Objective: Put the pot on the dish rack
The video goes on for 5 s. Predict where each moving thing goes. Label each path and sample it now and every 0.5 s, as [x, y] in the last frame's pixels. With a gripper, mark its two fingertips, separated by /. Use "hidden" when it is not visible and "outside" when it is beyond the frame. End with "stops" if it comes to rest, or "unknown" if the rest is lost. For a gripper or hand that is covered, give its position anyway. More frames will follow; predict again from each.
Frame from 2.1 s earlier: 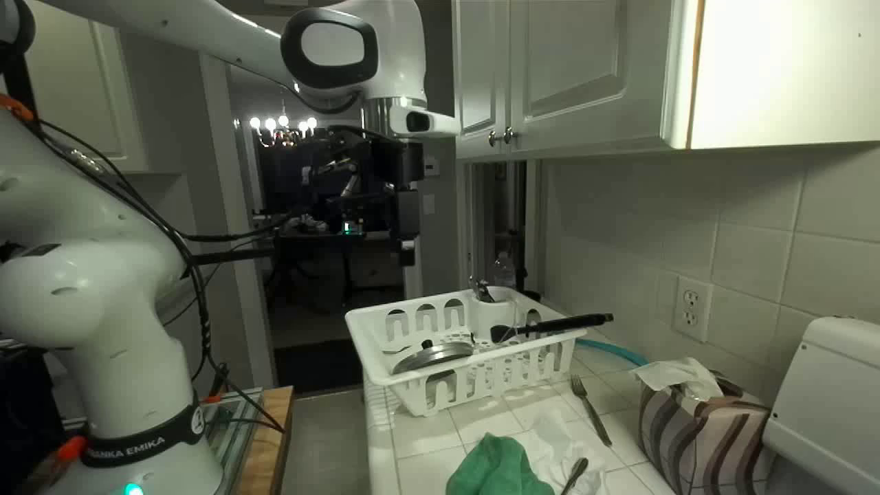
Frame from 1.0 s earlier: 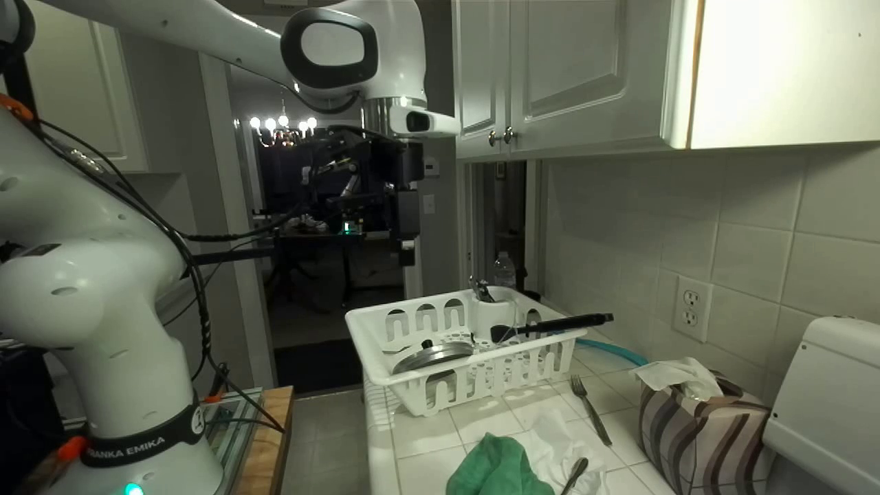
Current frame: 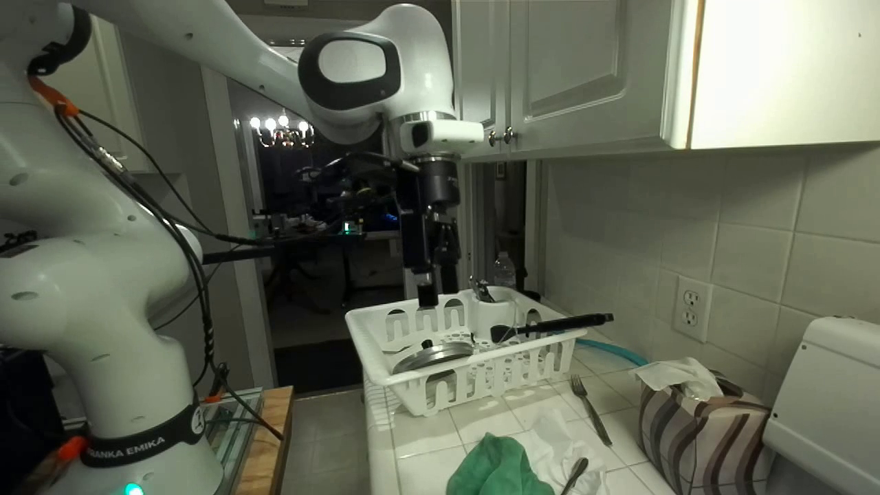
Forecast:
metal pot with black handle: hidden hidden hidden hidden hidden hidden hidden hidden hidden [502, 486] [524, 456]
gripper: [431, 305]/[452, 294] [427, 413]/[464, 406] [432, 481]/[473, 480] outside outside outside outside outside outside outside [429, 440]/[431, 444]

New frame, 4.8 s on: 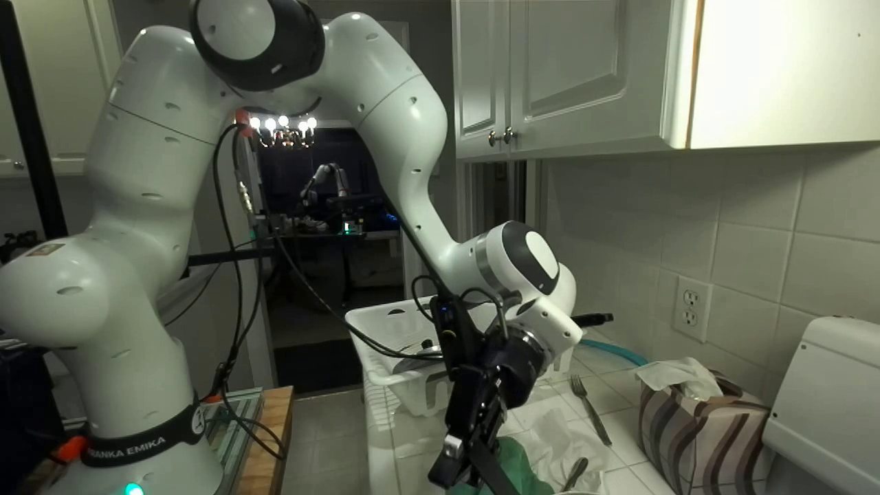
metal pot with black handle: [495, 477] [560, 422] [506, 313] [486, 296] [502, 297] [551, 276] [546, 266] [537, 260] [535, 264] stops
gripper: [443, 489]/[444, 493] [415, 345]/[416, 349] [392, 277]/[394, 280] [376, 264]/[378, 267] [390, 266]/[392, 270] [457, 260]/[458, 262] [466, 263]/[467, 265] [468, 264]/[469, 266] [469, 271]/[470, 272] stops

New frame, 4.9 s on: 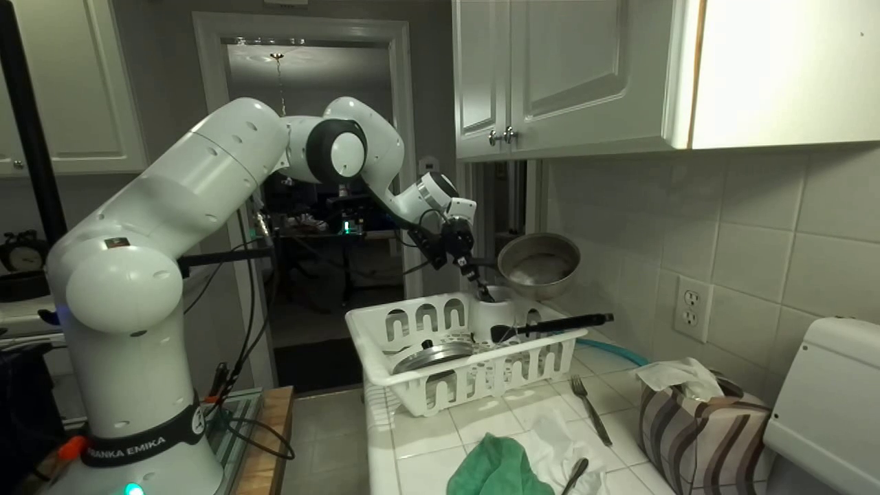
metal pot with black handle: [535, 267] [521, 276] [520, 280] [520, 284] [510, 284] [498, 285] [488, 290] [473, 296] [451, 307] [448, 305] [447, 295]
gripper: [468, 272]/[470, 274] [456, 279]/[457, 280] [446, 285]/[448, 286] [453, 289]/[454, 290] [447, 293]/[448, 294] [435, 294]/[436, 295] [432, 304]/[433, 305] [416, 313]/[416, 314] [393, 327]/[394, 328] [393, 335]/[394, 335] [392, 321]/[393, 321]

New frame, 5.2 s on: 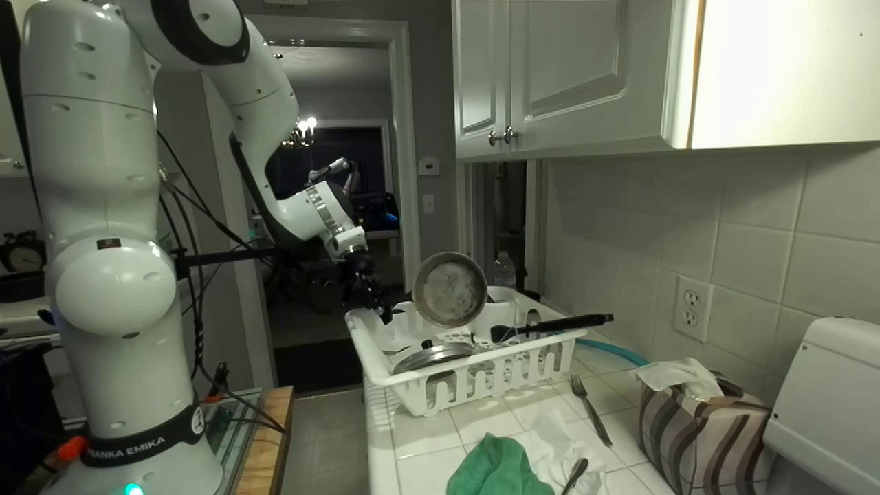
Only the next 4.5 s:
metal pot with black handle: [447, 290] [447, 299] [444, 298] [428, 300] [411, 315] [416, 317] [422, 319] [425, 321] [419, 325] [416, 331]
metal pot lid: [435, 360] [435, 360] [435, 360] [435, 361] [436, 363] [436, 363] [436, 363] [436, 363] [440, 367] [447, 373]
gripper: [391, 320]/[392, 320] [392, 322]/[393, 321] [391, 317]/[392, 317] [372, 316]/[373, 316] [356, 325]/[357, 325] [375, 314]/[376, 313] [382, 318]/[382, 317] [369, 330]/[370, 329] [365, 335]/[373, 327] [345, 339]/[374, 330]

